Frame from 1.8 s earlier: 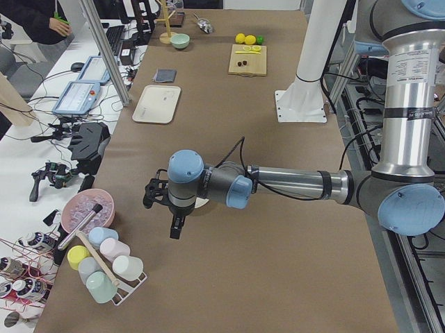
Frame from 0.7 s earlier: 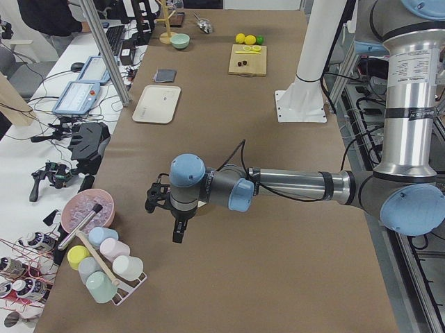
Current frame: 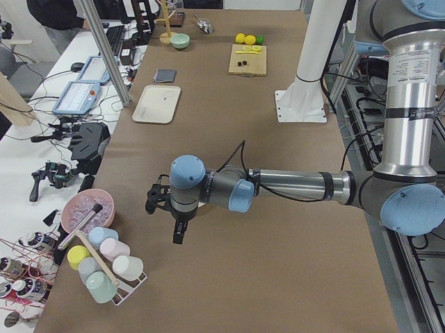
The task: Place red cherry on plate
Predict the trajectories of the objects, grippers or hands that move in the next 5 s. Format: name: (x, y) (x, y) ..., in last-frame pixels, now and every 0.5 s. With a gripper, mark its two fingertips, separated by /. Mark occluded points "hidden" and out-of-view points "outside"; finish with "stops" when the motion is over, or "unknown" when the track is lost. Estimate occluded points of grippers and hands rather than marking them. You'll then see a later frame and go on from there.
cream round plate: (192, 189) (192, 189) (192, 189) (192, 189) (192, 189) (192, 189) (192, 189) (192, 189) (192, 189) (192, 189) (186, 181)
robot's left gripper: (179, 239)/(185, 215) (179, 240)/(186, 215) (179, 240)/(185, 215) (178, 239)/(185, 215) (178, 240)/(184, 215) (177, 238)/(184, 214) (168, 216)/(176, 194) (170, 216)/(177, 196) (179, 217)/(185, 199) (185, 214)/(189, 202) (186, 209)/(186, 208)

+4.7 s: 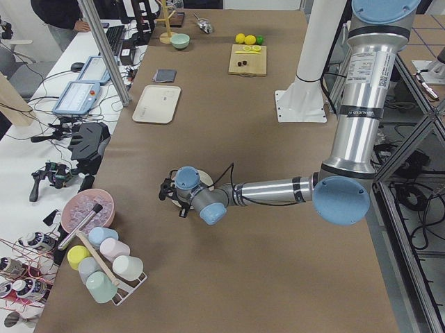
cream round plate: (192, 189) (182, 176) (173, 162) (184, 123) (198, 106) (213, 103) (223, 101) stops
robot's left gripper: (186, 212)/(188, 205) (181, 210)/(182, 208) (165, 184)/(165, 183) (180, 136)/(180, 135) (208, 114)/(208, 113) (226, 113)/(225, 112) (226, 113)/(226, 113) (210, 118)/(208, 106) (189, 122)/(189, 107) (178, 123)/(180, 109) (179, 125)/(181, 111)
robot's right gripper: (219, 3)/outside (218, 3)/outside (218, 2)/outside (217, 5)/outside (216, 6)/(217, 1) (214, 10)/(214, 5) (213, 24)/(214, 20) (218, 39)/(219, 34) (229, 58)/(229, 53) (242, 66)/(239, 60) (242, 66)/(239, 60)

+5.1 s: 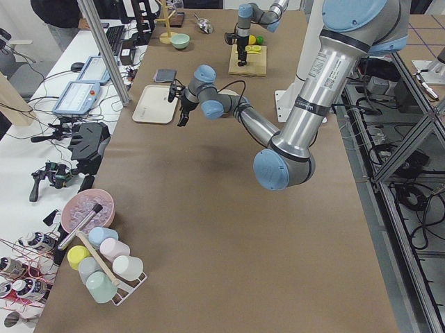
pair of dark red cherries: (242, 63) (240, 64) (238, 64) (236, 65) (231, 75) (225, 86) (224, 97) (224, 103) stops
robot's left gripper: (179, 126)/(181, 112) (179, 127)/(181, 113) (180, 128)/(182, 113) (173, 133)/(175, 119) (160, 159)/(164, 145) (149, 184)/(155, 167) (146, 193)/(152, 175) (147, 197)/(152, 177) (143, 204)/(150, 183) (146, 211)/(155, 187) (162, 232)/(168, 207)
robot's right gripper: (242, 67)/(239, 60) (241, 67)/(239, 63) (238, 66)/(238, 64) (234, 66)/(233, 65) (228, 73)/(228, 72) (221, 88)/(221, 86) (221, 97)/(221, 96) (218, 97)/(217, 91) (206, 62)/(206, 53) (207, 23)/(206, 15) (215, 2)/outside

